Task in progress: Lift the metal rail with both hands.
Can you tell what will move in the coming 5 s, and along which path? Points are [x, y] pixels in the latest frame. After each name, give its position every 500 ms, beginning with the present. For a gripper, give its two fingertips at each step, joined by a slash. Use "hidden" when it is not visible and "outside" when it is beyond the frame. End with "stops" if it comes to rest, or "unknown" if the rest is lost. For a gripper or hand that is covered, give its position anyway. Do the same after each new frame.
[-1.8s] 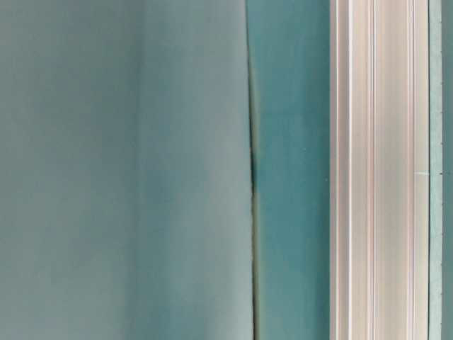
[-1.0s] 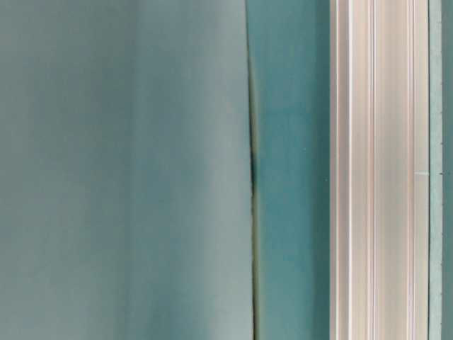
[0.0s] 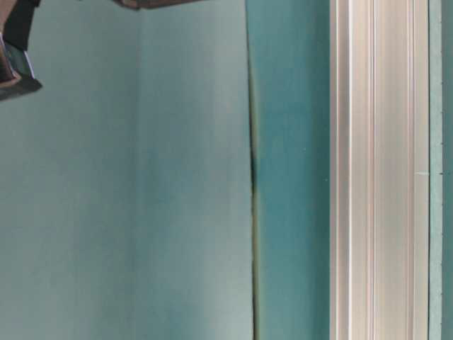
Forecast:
silver metal rail: [379, 172] [379, 172] [379, 172] [379, 172] [379, 172] [379, 172] [379, 172] [352, 175] [318, 179] [239, 179] [150, 177]
left gripper: outside outside [241, 338]/[266, 339] [288, 332]/[320, 339] [336, 321]/[378, 339] [380, 308]/[424, 336] [388, 317]/[420, 336] [361, 325]/[385, 338] [325, 333]/[343, 339] [251, 338]/[263, 339] [167, 339]/[175, 339]
right gripper: [242, 0]/[265, 0] [257, 6]/[283, 0] [273, 13]/[302, 0] [298, 20]/[333, 0] [343, 24]/[383, 0] [377, 27]/[418, 1] [384, 19]/[414, 0] [361, 17]/[386, 0] [329, 17]/[352, 0] [254, 14]/[270, 0] [168, 10]/[177, 0]

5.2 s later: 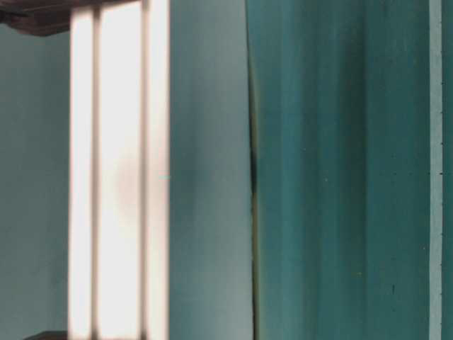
silver metal rail: [119, 176] [25, 180] hidden hidden hidden hidden [105, 177] [206, 176] [270, 175] [307, 175] [343, 174]
left gripper: [138, 339]/[145, 339] outside outside outside outside outside [134, 336]/[139, 339] [229, 325]/[243, 335] [288, 320]/[307, 333] [319, 320]/[341, 333] [351, 320]/[375, 334]
right gripper: [138, 10]/[146, 0] [43, 2]/[44, 0] outside outside outside outside [118, 16]/[122, 2] [211, 21]/[222, 6] [273, 23]/[289, 8] [312, 23]/[332, 7] [351, 23]/[375, 7]

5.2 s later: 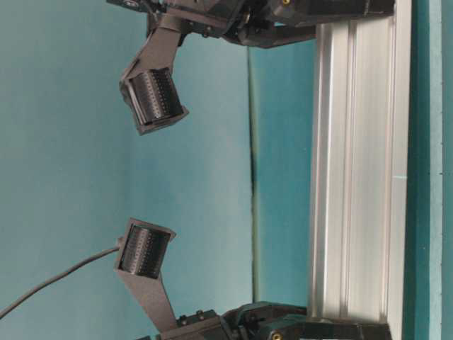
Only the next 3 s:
silver metal rail: [359, 174] [370, 172] [376, 172] stops
left gripper: [365, 320]/[389, 334] [377, 319]/[405, 333] [383, 318]/[412, 333] [386, 317]/[416, 331] [386, 317]/[417, 330] [386, 317]/[433, 336] [322, 319]/[359, 339]
right gripper: [368, 23]/[394, 6] [377, 19]/[402, 3] [381, 18]/[406, 1] [382, 18]/[410, 0] [382, 21]/[419, 0] [379, 23]/[432, 0] [347, 31]/[390, 8]

